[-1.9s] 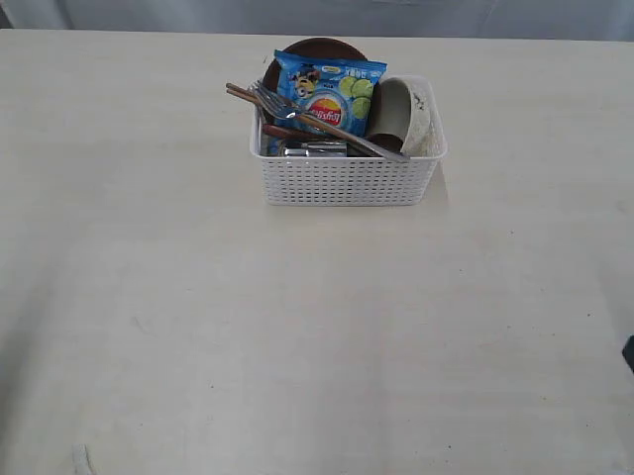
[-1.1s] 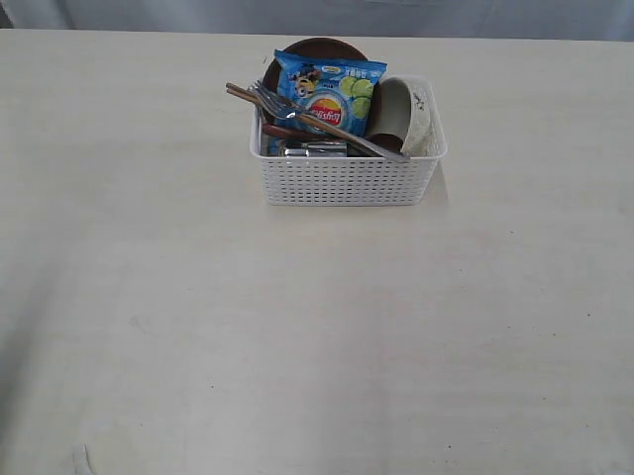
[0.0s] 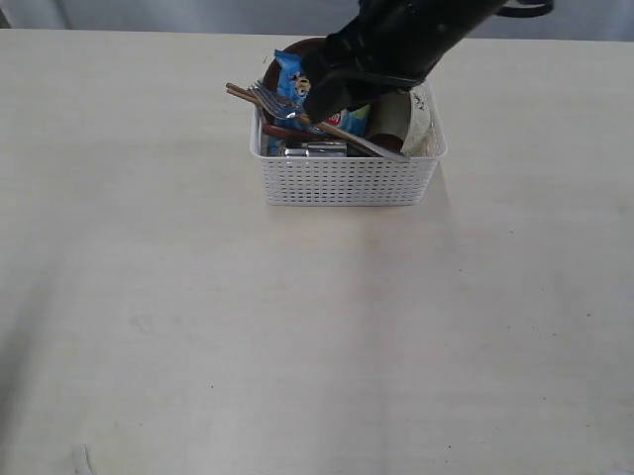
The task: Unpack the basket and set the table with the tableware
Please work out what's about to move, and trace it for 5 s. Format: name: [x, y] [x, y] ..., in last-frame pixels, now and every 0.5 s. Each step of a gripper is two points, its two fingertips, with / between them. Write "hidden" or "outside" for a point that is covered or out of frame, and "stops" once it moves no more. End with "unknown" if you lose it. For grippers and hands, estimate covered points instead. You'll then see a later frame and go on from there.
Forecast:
silver fork: [323, 125] [323, 125] [326, 124] [331, 94] [403, 65] [486, 72] [528, 202] [492, 244] stops
robot's right gripper: [311, 113]/[347, 102] [313, 146]/[342, 126] [328, 141]/[332, 138] [327, 111]/[330, 108] [350, 67]/[354, 65] [484, 76]/[489, 74] [517, 226]/[522, 225] [476, 256]/[506, 251] [440, 132]/[479, 127] [383, 91]/[421, 83] [463, 228]/[501, 221]

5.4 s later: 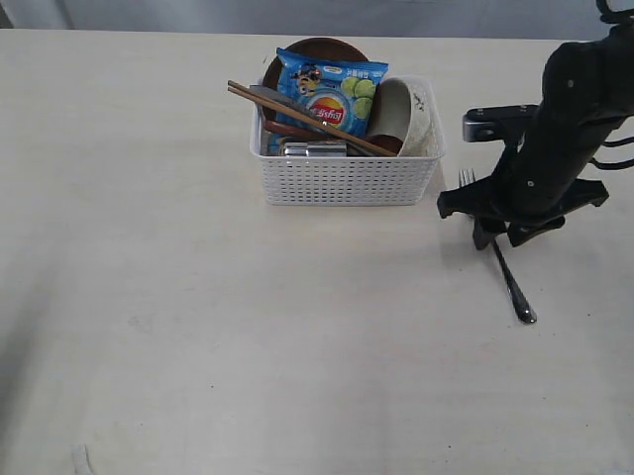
silver fork: [494, 244] [504, 246] [381, 277] [294, 292] [240, 295] [219, 296] stops
pair of wooden chopsticks: [312, 121] [312, 121] [312, 121] [312, 121] [312, 121] [312, 121] [312, 121] [312, 121] [318, 116] [329, 86] [432, 152]
robot's right gripper: [474, 245]/[510, 243] [497, 251]/[502, 250] [424, 262]/[429, 262] [239, 298]/[244, 298] [213, 292]/[218, 293] [179, 265]/[221, 266] [269, 92]/[310, 76] [291, 136]/[322, 118] [315, 124]/[319, 120] [304, 55]/[310, 52] [366, 78]/[374, 75]

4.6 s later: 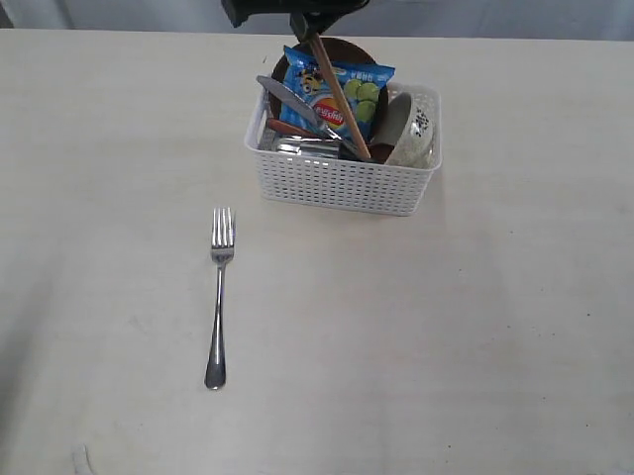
pair of wooden chopsticks: [331, 78] [457, 171] [549, 249] [506, 275] [471, 295] stops
silver table knife: [315, 120] [315, 120] [315, 120] [315, 120] [315, 120] [315, 120] [315, 119] [315, 117] [314, 114] [308, 94] [293, 46]
robot's right gripper: [301, 36]/[308, 33] [409, 103]/[417, 101] [517, 239]/[525, 239] [480, 263]/[492, 262] [446, 177]/[486, 175] [312, 89]/[345, 83] [307, 150]/[335, 138] [313, 142]/[339, 129] [320, 144]/[326, 140] [321, 110]/[324, 108] [291, 35]/[295, 33]

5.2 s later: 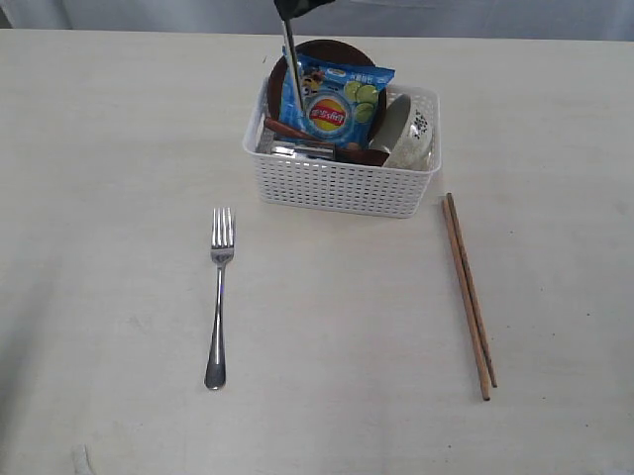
silver table knife: [287, 27] [250, 114] [212, 201] [174, 288] [187, 299] [176, 285] [157, 287] [154, 288] [154, 288] [152, 288] [148, 290]
robot's right gripper: [281, 11]/[286, 9] [201, 86]/[206, 86] [128, 253]/[134, 253] [169, 284]/[174, 284] [182, 289]/[186, 289] [173, 274]/[176, 274] [173, 275]/[173, 275] [143, 274]/[185, 269] [142, 296]/[182, 281] [147, 301]/[162, 295] [146, 293]/[150, 292]

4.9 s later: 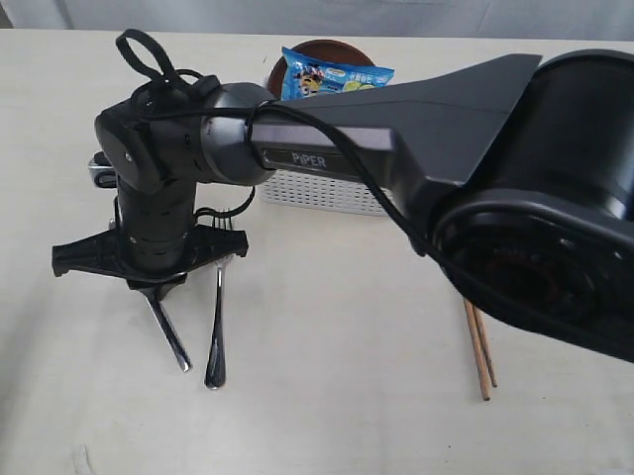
silver table knife: [148, 290] [148, 290] [148, 290] [144, 291] [162, 307] [185, 298] [196, 284] [195, 299] [190, 300] stops
robot's right gripper: [152, 297]/[152, 297] [126, 318]/[170, 297] [139, 311]/[165, 294] [143, 307]/[154, 302] [157, 313]/[168, 311] [171, 298]/[182, 297] [189, 285]/[200, 285] [191, 300]/[202, 299] [185, 302]/[196, 302] [148, 270]/[192, 267] [213, 64]/[256, 61]

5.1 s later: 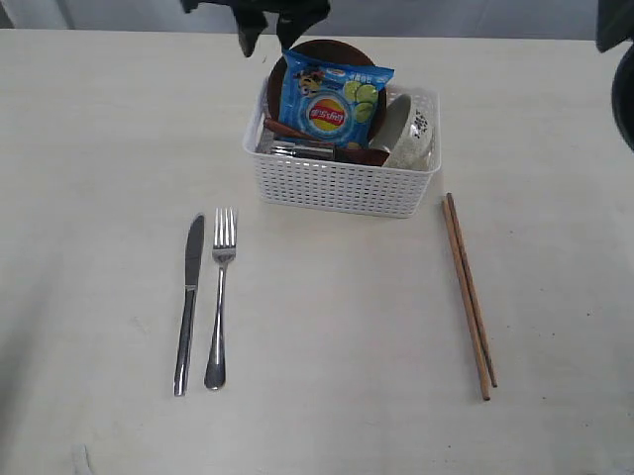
blue bag of chips: [330, 103] [330, 103] [330, 103] [329, 102] [329, 70] [350, 32] [427, 5] [506, 34] [534, 99] [561, 164] [578, 203]
robot's right gripper: [241, 53]/[280, 46] [305, 69]/[338, 50] [314, 83]/[339, 57] [320, 105]/[345, 77] [336, 97]/[337, 96] [341, 11]/[342, 11] outside [586, 103]/[587, 102] [557, 187]/[610, 187] [409, 53]/[454, 52] [287, 144]/[333, 149]

